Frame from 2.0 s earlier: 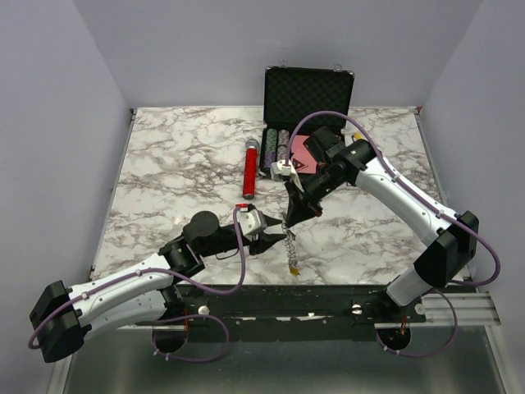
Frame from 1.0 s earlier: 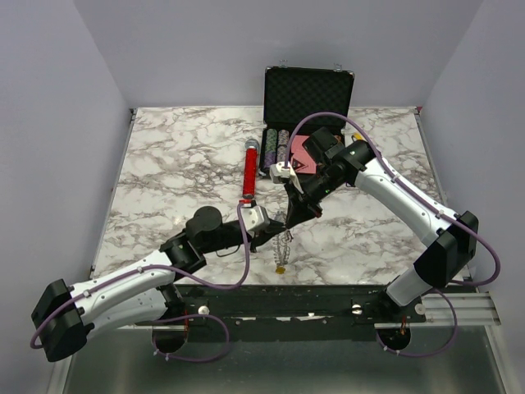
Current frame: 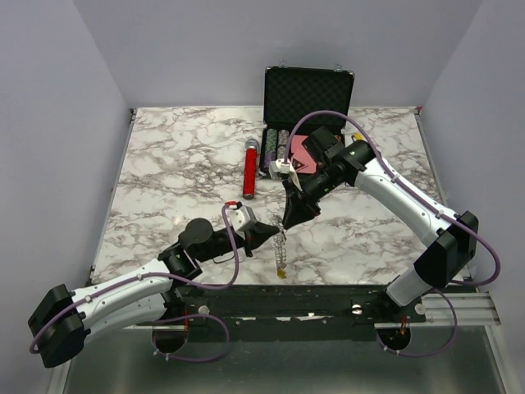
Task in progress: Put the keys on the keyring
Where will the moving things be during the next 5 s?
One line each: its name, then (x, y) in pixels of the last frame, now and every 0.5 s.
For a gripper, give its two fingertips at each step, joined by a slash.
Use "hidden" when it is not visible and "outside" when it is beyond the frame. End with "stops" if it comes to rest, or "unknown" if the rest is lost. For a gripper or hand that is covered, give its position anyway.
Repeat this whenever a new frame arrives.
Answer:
robot's left gripper: (279, 228)/(279, 228) (278, 223)/(278, 223) (277, 223)/(277, 223) (275, 225)/(275, 225) (275, 225)/(275, 225) (277, 224)/(277, 224) (277, 223)/(277, 223) (266, 217)/(275, 232) (272, 217)/(280, 235) (277, 224)/(281, 233) (280, 227)/(280, 228)

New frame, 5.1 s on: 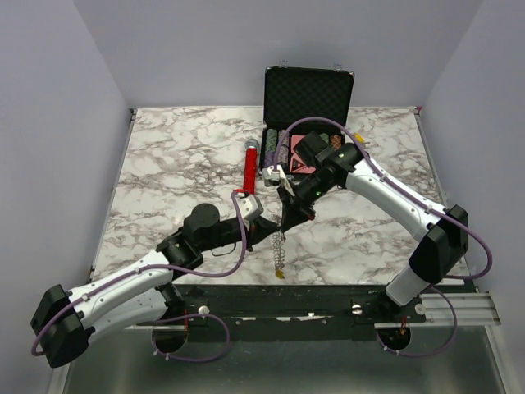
metal keyring disc with tagged keys: (277, 242) (270, 244) (267, 237) (270, 234) (273, 227) (272, 228) (269, 230) (267, 225) (267, 221) (267, 222) (272, 224)
robot's left gripper: (280, 227)/(280, 227) (270, 230)/(270, 230) (272, 219)/(272, 219) (273, 214)/(273, 214) (270, 212)/(270, 212) (269, 209)/(269, 209) (269, 209)/(269, 209) (268, 207)/(268, 207) (270, 206)/(270, 206) stops
robot's right gripper: (281, 229)/(281, 229) (284, 230)/(280, 219) (280, 215)/(277, 204) (278, 212)/(276, 204) (278, 211)/(277, 206) (278, 211)/(277, 206) (278, 211)/(277, 206) (278, 211)/(277, 205) (277, 208)/(276, 205) (276, 206)/(276, 206) (275, 210)/(275, 210)

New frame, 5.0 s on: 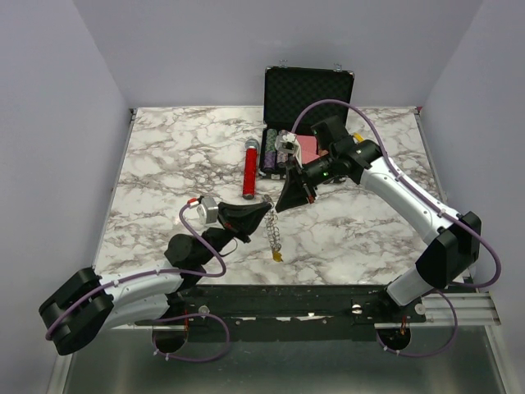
metal keyring disc with tagged keys: (272, 224) (268, 224) (269, 227) (270, 227) (271, 226) (282, 226) (283, 226) (282, 228) (285, 235) stops
robot's left gripper: (270, 202)/(270, 202) (269, 204)/(269, 204) (272, 207)/(272, 207) (272, 207)/(272, 207) (272, 208)/(272, 208) (259, 208)/(269, 228) (271, 210)/(283, 234) (278, 208)/(286, 225) (285, 218)/(286, 221) stops
robot's right gripper: (275, 210)/(275, 210) (277, 211)/(275, 205) (277, 212)/(275, 205) (275, 212)/(274, 209) (274, 211)/(274, 211) (284, 215)/(284, 215) (287, 217)/(287, 217) (287, 218)/(287, 218) stops

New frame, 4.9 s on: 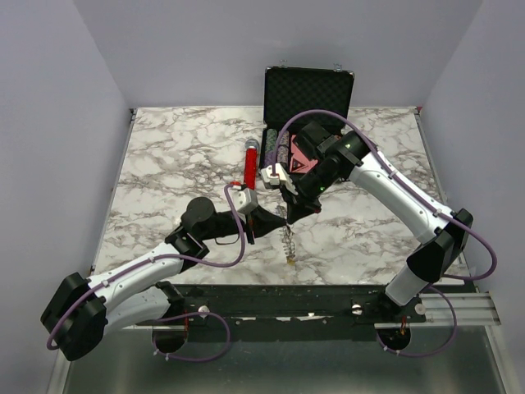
metal keyring disc with tagged keys: (285, 231) (280, 242) (272, 234) (266, 228) (269, 220) (268, 221) (270, 217) (270, 217) (269, 221) (268, 221) (265, 220)
robot's left gripper: (287, 221)/(287, 221) (280, 224)/(280, 224) (269, 220)/(269, 220) (267, 209)/(267, 209) (267, 203)/(267, 203) (268, 200)/(268, 200) stops
robot's right gripper: (288, 222)/(288, 222) (287, 224)/(287, 221) (286, 220)/(284, 213) (280, 208)/(278, 202) (278, 201)/(277, 195) (278, 204)/(277, 199) (277, 205)/(276, 201) (275, 205)/(275, 205) (274, 209)/(274, 209) stops

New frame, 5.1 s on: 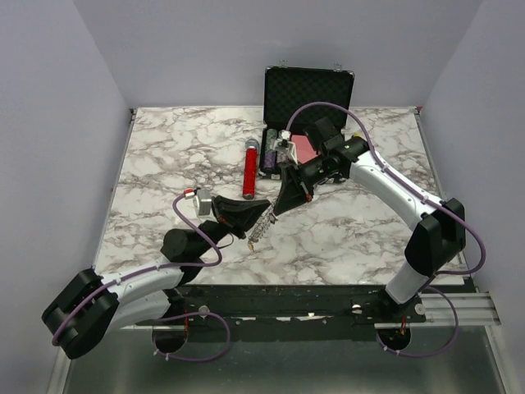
metal keyring disc with tagged keys: (264, 220) (267, 229) (271, 230) (253, 220) (260, 205) (312, 216) (369, 237) (380, 252) (375, 258) stops
robot's left gripper: (269, 201)/(269, 201) (270, 208)/(270, 208) (268, 209)/(268, 209) (252, 200)/(252, 200) (244, 179)/(244, 179) (314, 196)/(314, 196) (391, 211)/(391, 211) (374, 231)/(374, 231) (358, 207)/(361, 208) (301, 204)/(316, 213) (194, 171)/(220, 177)
robot's right gripper: (273, 213)/(273, 213) (275, 215)/(275, 215) (279, 214)/(276, 212) (302, 204)/(301, 194) (330, 202)/(336, 190) (363, 173)/(385, 169) (394, 153)/(424, 159) (397, 152)/(427, 159) (391, 154)/(420, 159) (365, 193)/(388, 180) (368, 177)/(392, 174)

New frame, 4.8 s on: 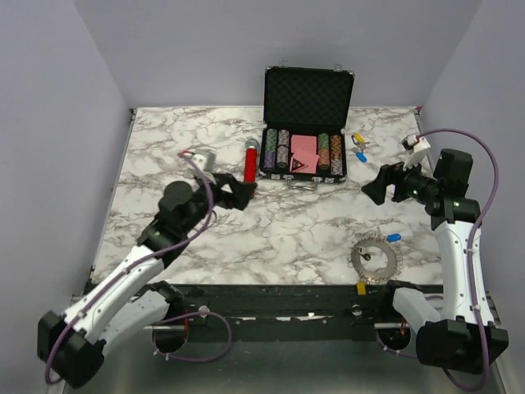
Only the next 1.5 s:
robot's left gripper: (233, 176)/(256, 184) (183, 192)/(211, 200) (178, 194)/(207, 202) (178, 194)/(206, 202)
robot's right gripper: (364, 186)/(387, 179) (375, 167)/(400, 169) (375, 168)/(398, 172) (375, 171)/(399, 175)

